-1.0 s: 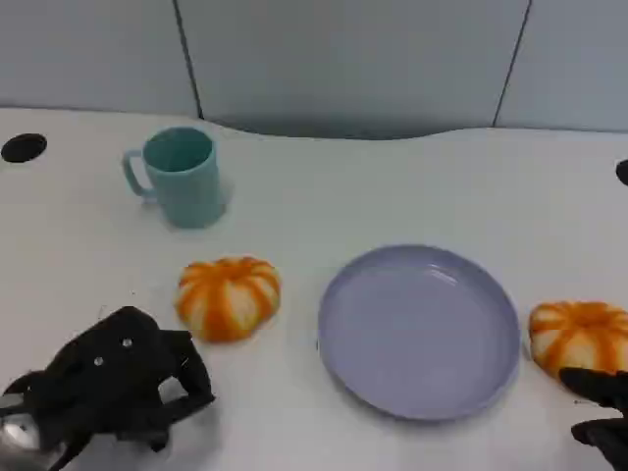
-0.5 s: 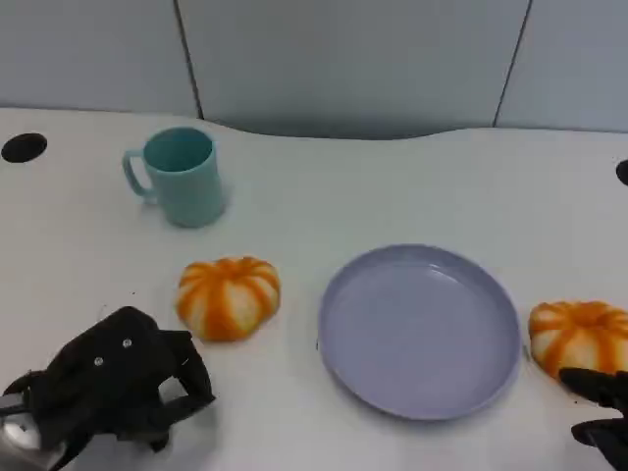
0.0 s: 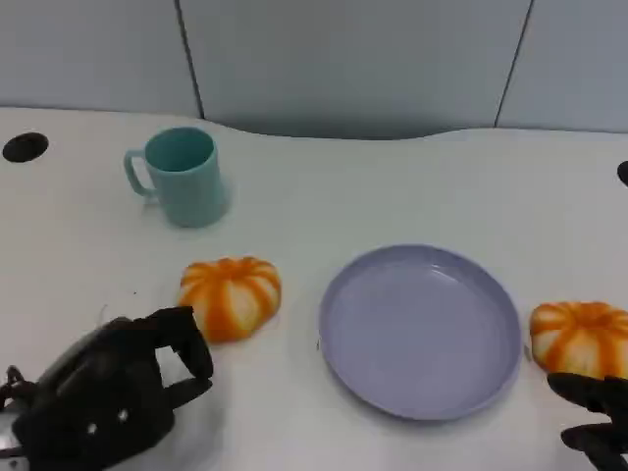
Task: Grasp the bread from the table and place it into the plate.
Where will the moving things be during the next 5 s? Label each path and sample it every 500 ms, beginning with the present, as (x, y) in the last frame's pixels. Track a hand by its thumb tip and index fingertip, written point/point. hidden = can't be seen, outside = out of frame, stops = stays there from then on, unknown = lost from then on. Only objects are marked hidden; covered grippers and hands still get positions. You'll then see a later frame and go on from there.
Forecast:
orange striped bread: (229, 299) (229, 299) (229, 299) (229, 299) (229, 299) (229, 299) (231, 297) (237, 293) (244, 288) (254, 270) (304, 216)
left black robot hand: (209, 384)/(206, 374) (195, 365)/(222, 298) (198, 353)/(240, 277) (206, 343)/(258, 270) (208, 335)/(257, 256) (204, 344)/(244, 262) (210, 344)/(244, 261) (217, 340)/(246, 260) (224, 332)/(248, 258) (235, 313)/(252, 244) (282, 264)/(294, 192)
right black robot hand: (563, 437)/(551, 379) (555, 433)/(542, 376) (553, 432)/(539, 375) (552, 432)/(538, 375) (551, 430)/(537, 374) (551, 432)/(538, 376) (551, 430)/(537, 373) (551, 428)/(537, 372) stops

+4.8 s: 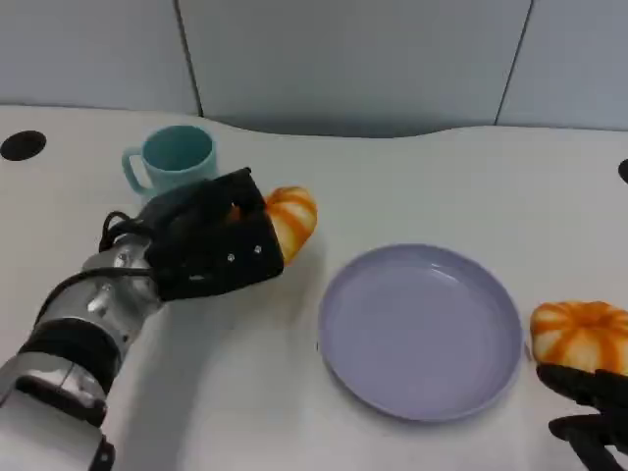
orange striped bread: (269, 230) (357, 195) (426, 285) (412, 310) (394, 324) stops
left black robot hand: (250, 275)/(261, 207) (329, 248)/(343, 169) (391, 325)/(426, 261) (375, 341)/(425, 286) (358, 332)/(436, 272) (337, 283)/(424, 183) (249, 318)/(278, 218) (218, 382)/(224, 349) (219, 416)/(204, 398) (220, 411)/(206, 394) (221, 407)/(207, 391)
right black robot hand: (551, 426)/(539, 369) (547, 422)/(534, 367) (534, 422)/(520, 368) (533, 423)/(519, 369) (534, 423)/(520, 369) (533, 419)/(519, 365) (537, 420)/(522, 366) (551, 421)/(538, 366) (561, 427)/(548, 372) stops

